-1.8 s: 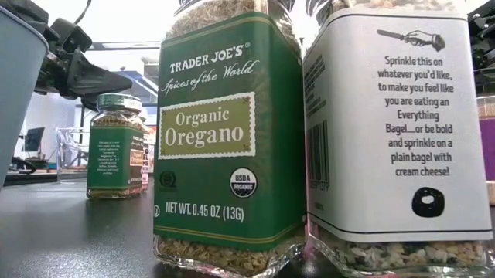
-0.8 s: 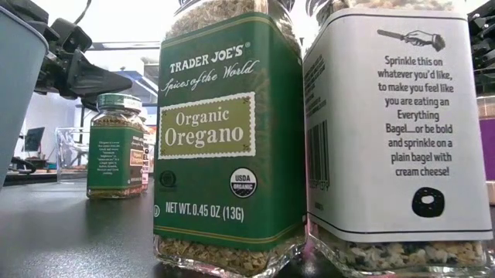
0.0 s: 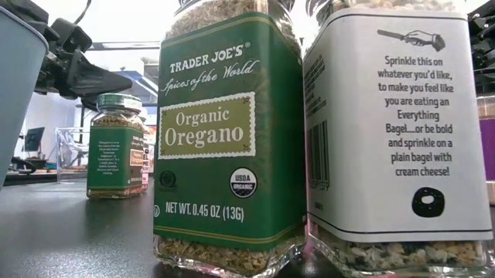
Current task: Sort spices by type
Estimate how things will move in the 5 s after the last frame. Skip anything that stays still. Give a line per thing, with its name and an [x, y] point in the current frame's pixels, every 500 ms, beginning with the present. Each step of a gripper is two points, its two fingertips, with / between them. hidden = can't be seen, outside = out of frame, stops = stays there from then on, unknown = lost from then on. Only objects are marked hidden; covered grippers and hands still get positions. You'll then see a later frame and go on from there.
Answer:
left gripper: [131, 84]/[128, 80] [131, 84]/[128, 80] [131, 84]/[128, 80] [129, 52]/[126, 48] [129, 27]/[125, 24] [132, 29]/[128, 25] outside outside outside outside outside
right gripper: [418, 81]/[422, 77] [418, 81]/[422, 77] [418, 81]/[422, 77] [418, 60]/[422, 56] [418, 42]/[422, 39] outside outside outside outside outside outside

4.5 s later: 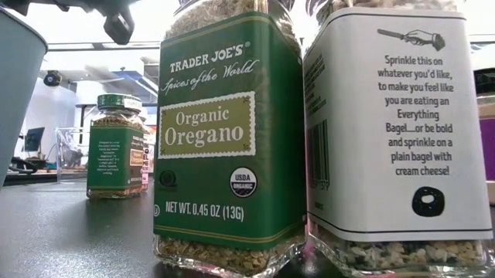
left gripper: outside outside [151, 2]/[147, 0] [152, 3]/[148, 0] [153, 5]/[149, 1] [154, 5]/[150, 2] [154, 6]/[150, 2] [154, 7]/[150, 3] [153, 10]/[150, 5] stops

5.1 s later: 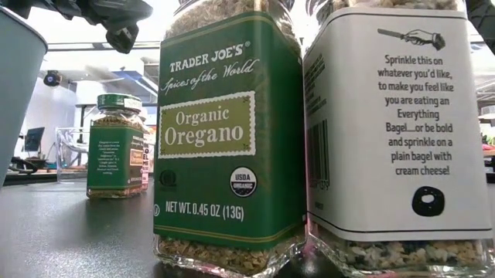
left gripper: [152, 12]/[149, 7] [153, 10]/[150, 6] [153, 8]/[150, 4] [154, 7]/[150, 3] [187, 7]/[183, 3] outside outside outside outside outside outside

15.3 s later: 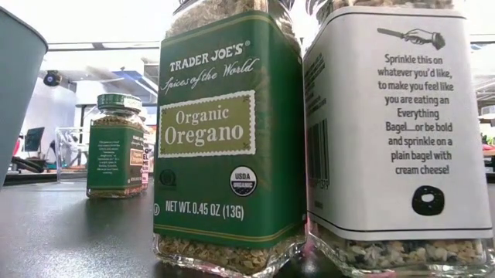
green-labelled oregano jar: [230, 127] [230, 127] [230, 127] [230, 127] [230, 127] [230, 127] [230, 127] [230, 127] [230, 127] [225, 103] [219, 73]
left gripper: outside outside outside outside outside [164, 19]/[282, 4] [160, 32]/[279, 13] [159, 42]/[274, 23] [161, 51]/[268, 33] [156, 37]/[262, 19] [150, 17]/[257, 0]

